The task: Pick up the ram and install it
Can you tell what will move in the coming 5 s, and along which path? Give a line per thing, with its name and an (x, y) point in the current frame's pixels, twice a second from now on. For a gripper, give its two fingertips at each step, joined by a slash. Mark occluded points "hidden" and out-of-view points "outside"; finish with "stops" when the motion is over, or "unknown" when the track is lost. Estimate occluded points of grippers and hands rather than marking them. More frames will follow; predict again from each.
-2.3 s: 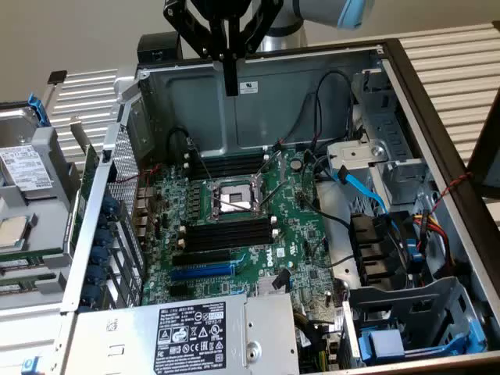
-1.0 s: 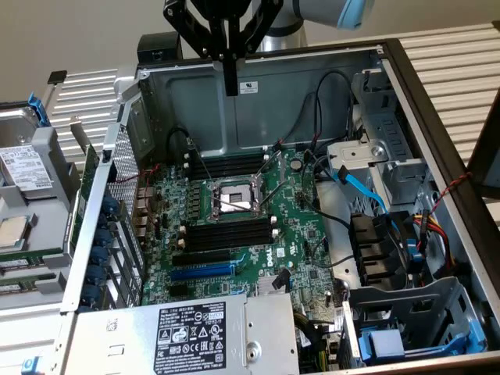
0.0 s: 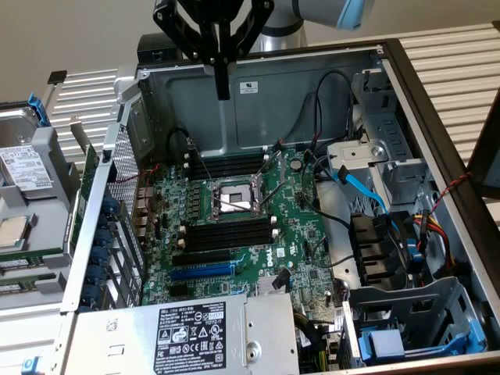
black two-finger gripper: (221, 99)/(227, 99) (212, 104)/(219, 104) (199, 109)/(205, 109) (181, 114)/(187, 113) (164, 118)/(170, 117) (148, 121)/(153, 120) (131, 125)/(137, 124) (115, 129)/(121, 128) (98, 133)/(104, 132) (82, 136)/(89, 135) (68, 134)/(74, 133)

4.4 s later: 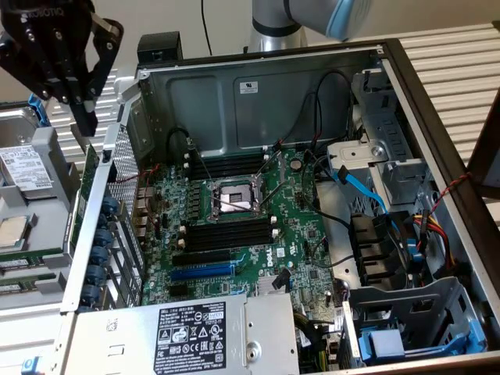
black two-finger gripper: (85, 136)/(91, 135) (71, 134)/(77, 133) (57, 133)/(63, 132) (43, 131)/(49, 130) (24, 132)/(31, 132) (5, 135)/(12, 134) outside outside outside outside outside

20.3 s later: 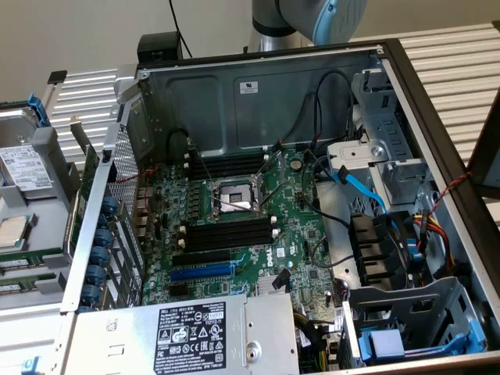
black two-finger gripper: outside outside outside outside outside outside outside (0, 230)/(6, 228) (1, 235)/(8, 233) (3, 239)/(10, 238) (3, 240)/(10, 239)

